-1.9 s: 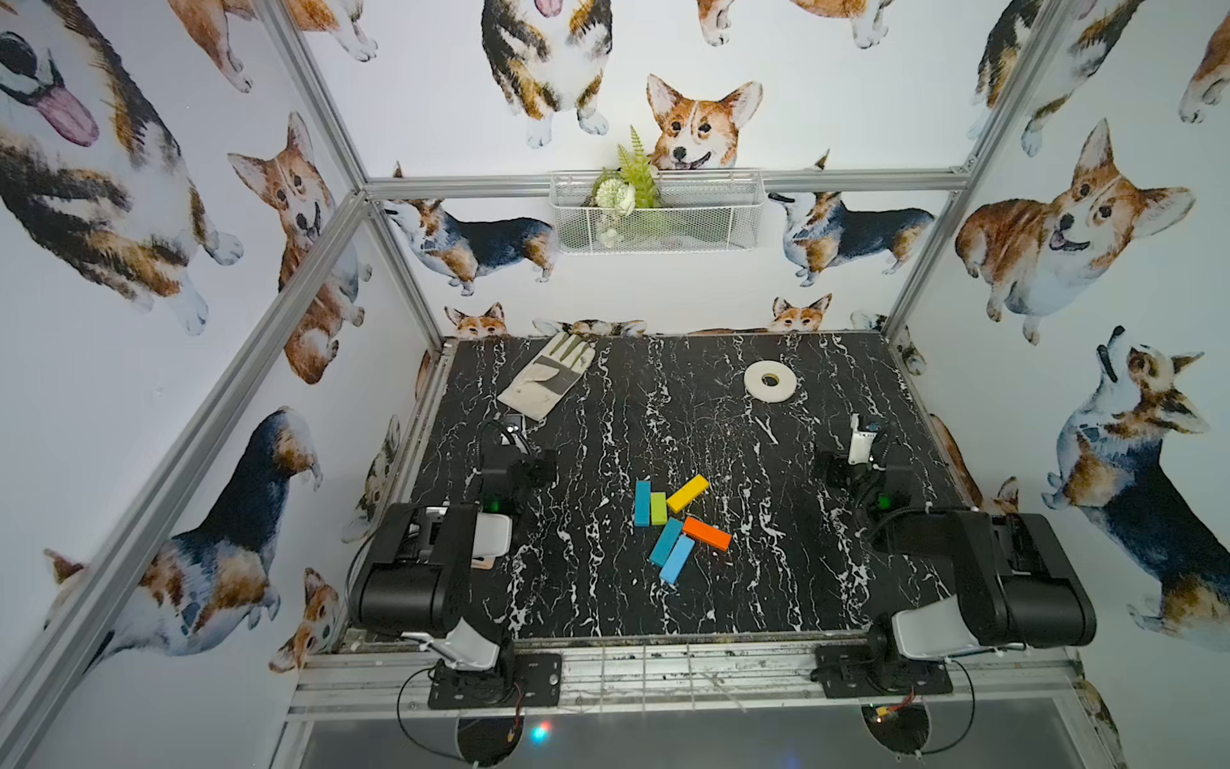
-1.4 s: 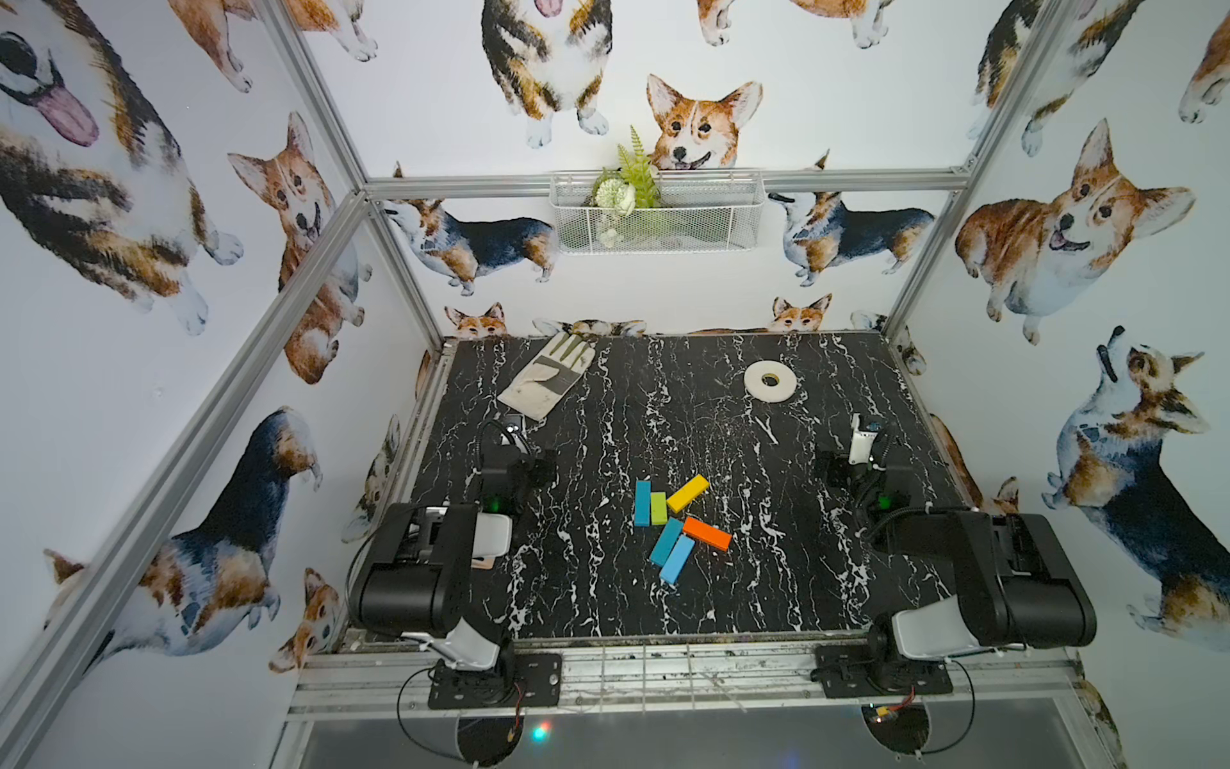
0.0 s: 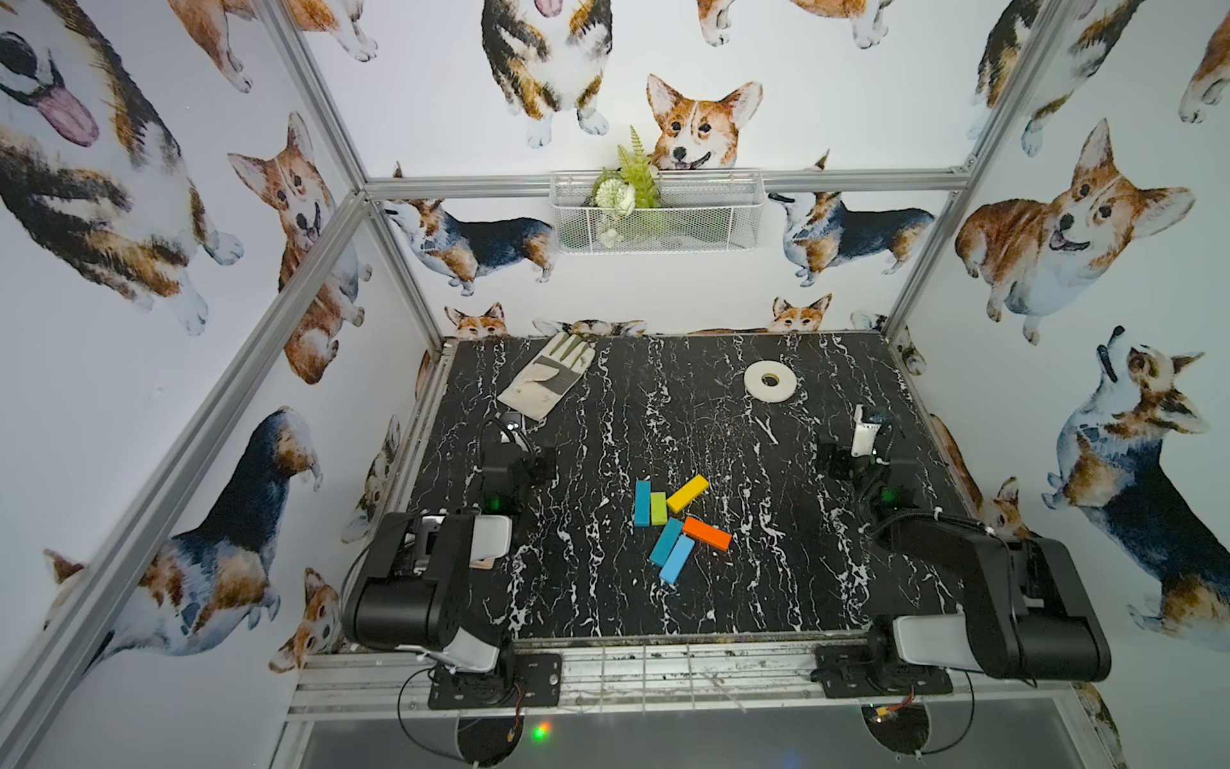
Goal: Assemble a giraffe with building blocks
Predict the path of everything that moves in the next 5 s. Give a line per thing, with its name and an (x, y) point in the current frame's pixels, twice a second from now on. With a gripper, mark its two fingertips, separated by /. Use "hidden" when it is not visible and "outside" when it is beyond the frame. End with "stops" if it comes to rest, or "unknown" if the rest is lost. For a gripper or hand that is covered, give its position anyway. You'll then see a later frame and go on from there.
green block: (657, 508) (657, 508) (657, 508) hidden hidden hidden hidden (678, 450) (690, 433) (706, 428) (711, 428)
left gripper: (511, 438)/(530, 440) (542, 381)/(561, 384) (543, 409)/(560, 416) (535, 429)/(553, 437) (525, 433)/(542, 440) stops
right gripper: (840, 442)/(857, 440) (786, 415)/(807, 406) (706, 473)/(728, 456) (652, 519)/(681, 514) (646, 516)/(674, 515) (648, 512)/(669, 511) (651, 508)/(668, 508) (666, 473)/(679, 465) (686, 439)/(695, 426) (704, 436)/(708, 420) (710, 436)/(712, 420)

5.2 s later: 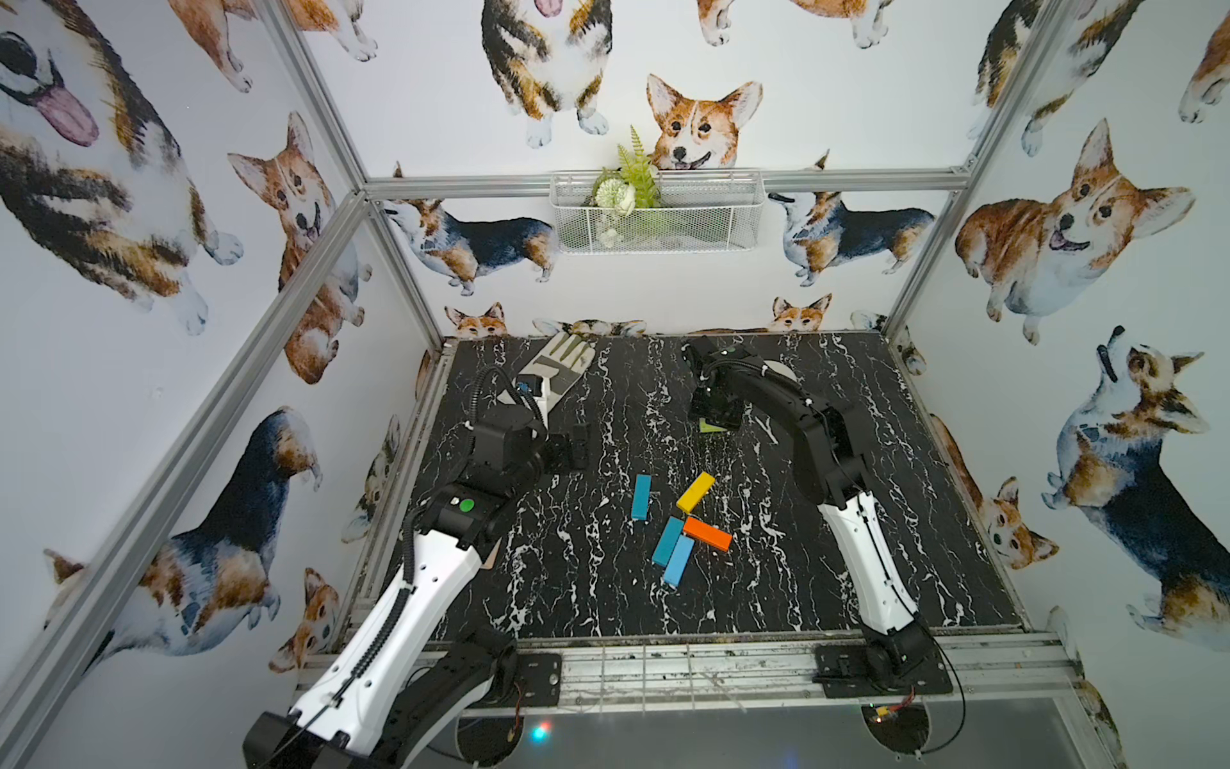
yellow block: (696, 492) (696, 492) (696, 492) (696, 492) (696, 492) (695, 493) (697, 496) (707, 496) (709, 489) (713, 473) (716, 463)
right gripper: (711, 433)/(711, 417) (705, 429)/(703, 413) (705, 432)/(703, 408) (698, 434)/(712, 415) (700, 483)/(726, 478) (680, 484)/(708, 489) (690, 490)/(707, 492) (700, 488)/(717, 490) (701, 479)/(719, 480) (705, 465)/(722, 464) (708, 454)/(726, 452)

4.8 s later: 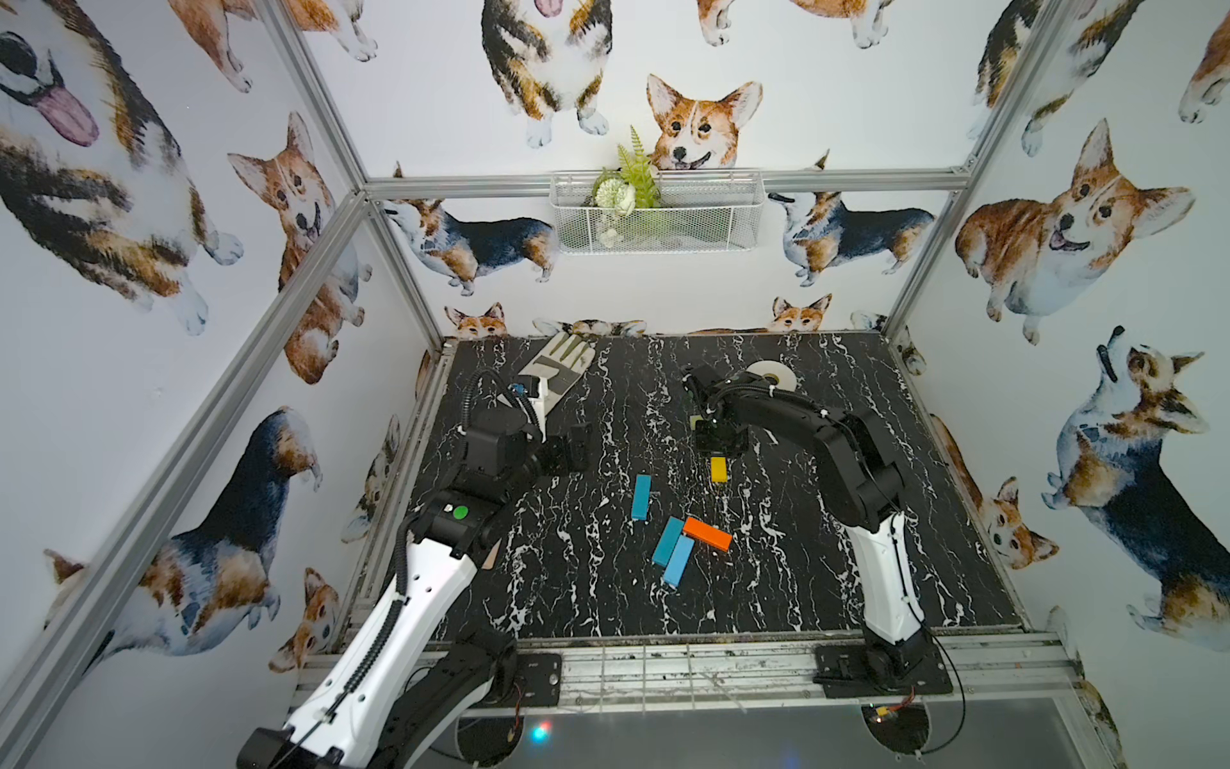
teal block: (640, 498) (640, 498) (640, 498) (640, 498) (640, 498) (640, 498) (640, 498) (640, 498) (640, 498) (650, 498) (707, 481)
right gripper: (709, 456)/(726, 454) (707, 452)/(725, 450) (707, 446)/(725, 446) (706, 441)/(723, 441) (705, 438)/(723, 438) (702, 436)/(727, 436) (705, 433)/(733, 433) (655, 467)/(683, 468) (632, 488)/(657, 490) (640, 490)/(659, 490) (698, 471)/(717, 471)

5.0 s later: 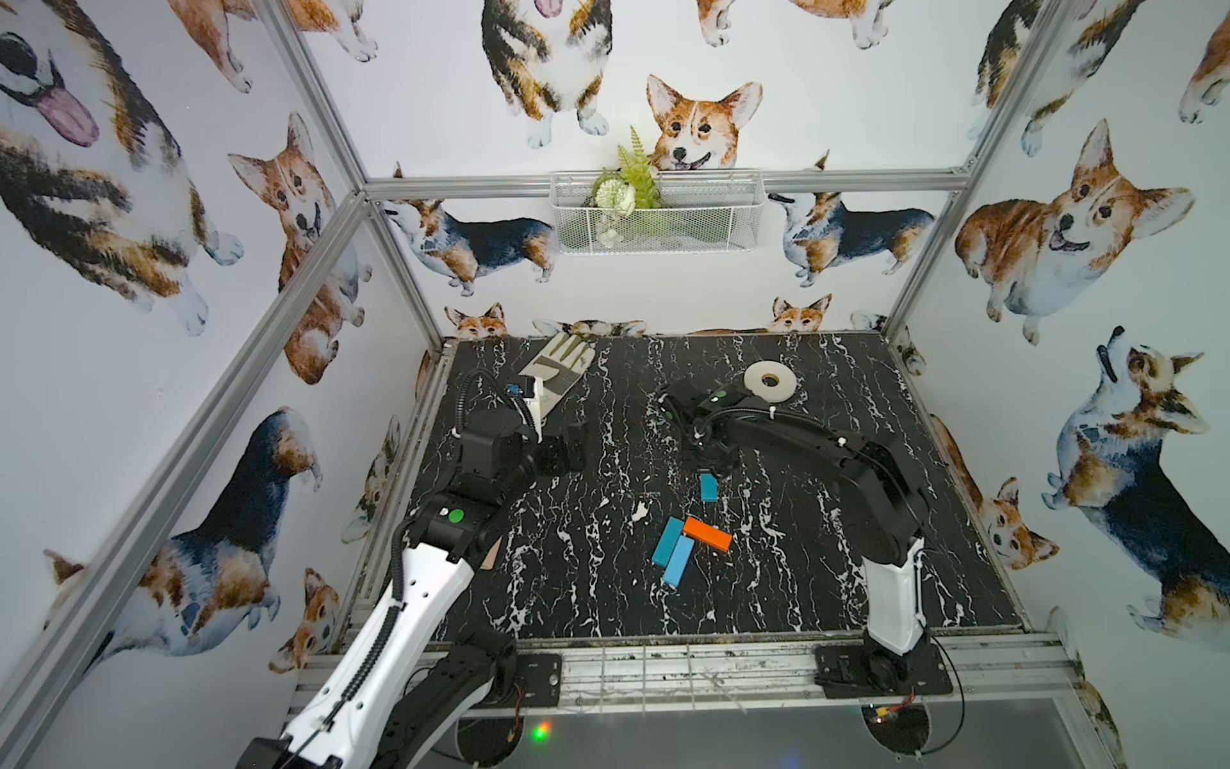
right gripper: (698, 471)/(717, 471) (709, 490)/(726, 490) (706, 484)/(723, 484) (707, 479)/(724, 479) (707, 477)/(725, 477) (707, 474)/(725, 474) (703, 471)/(729, 471) (691, 494)/(716, 483) (702, 535)/(719, 514) (704, 543)/(718, 525) (705, 546)/(721, 534)

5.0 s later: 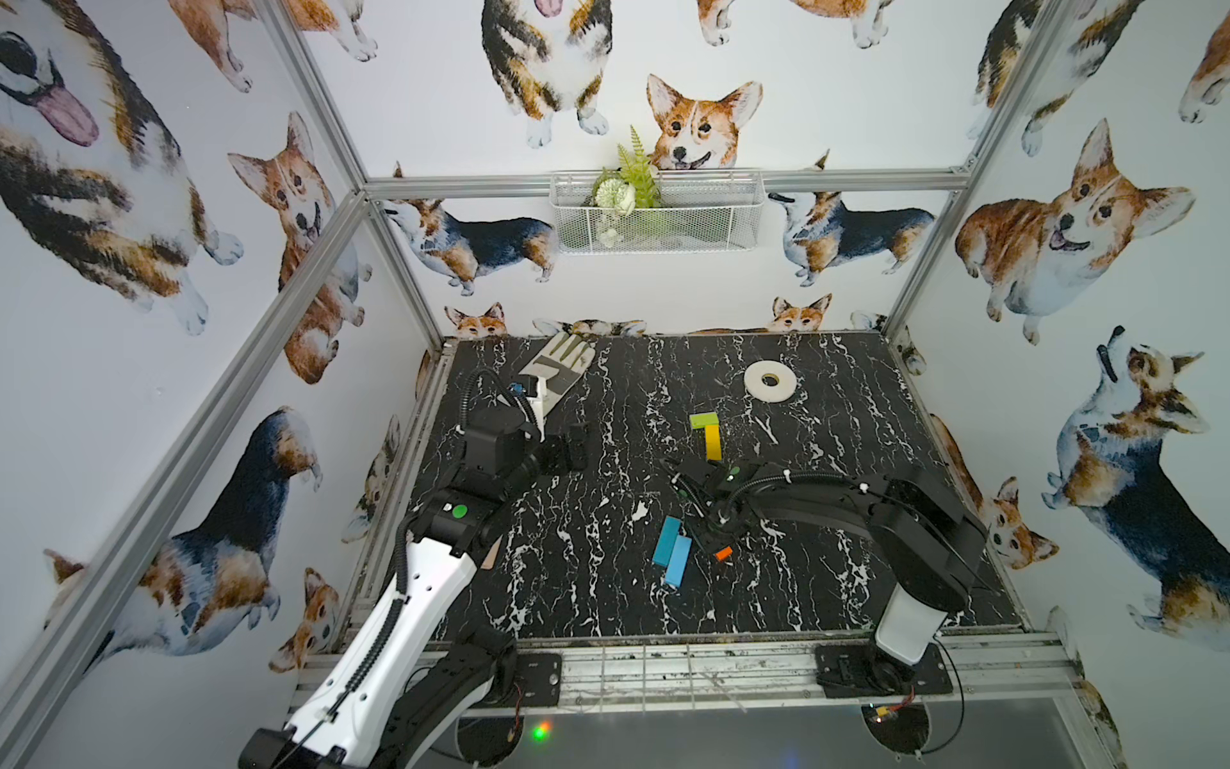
orange block: (713, 540) (749, 457) (757, 439) (756, 484) (754, 491) stops
right gripper: (705, 546)/(721, 534) (745, 468)/(761, 455) (757, 452)/(770, 438) (761, 494)/(768, 479) (761, 500)/(766, 483) stops

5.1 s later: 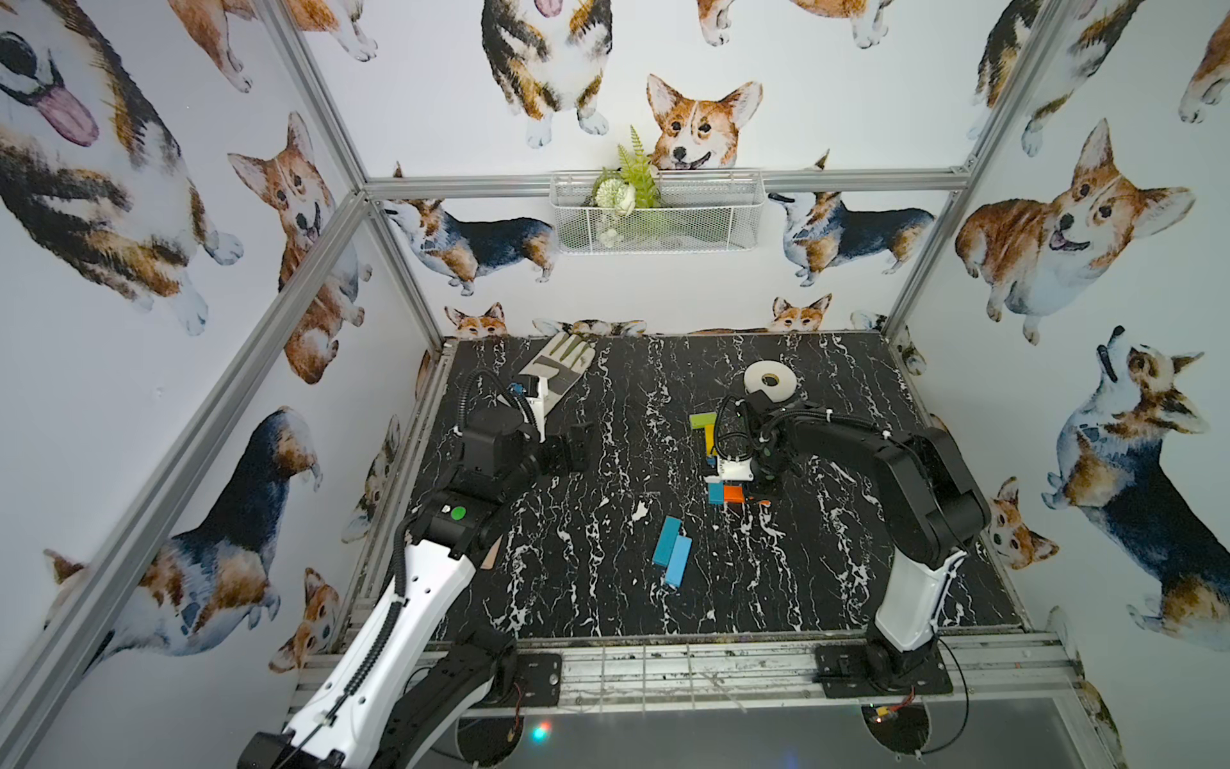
right gripper: (757, 502)/(757, 486) (755, 496)/(757, 471) (738, 481)/(748, 459) (678, 541)/(702, 528) (651, 565)/(678, 566) (666, 563)/(693, 568) (669, 560)/(689, 566) (675, 564)/(694, 568) (711, 565)/(730, 568) (776, 559)/(794, 557) (786, 549)/(803, 546)

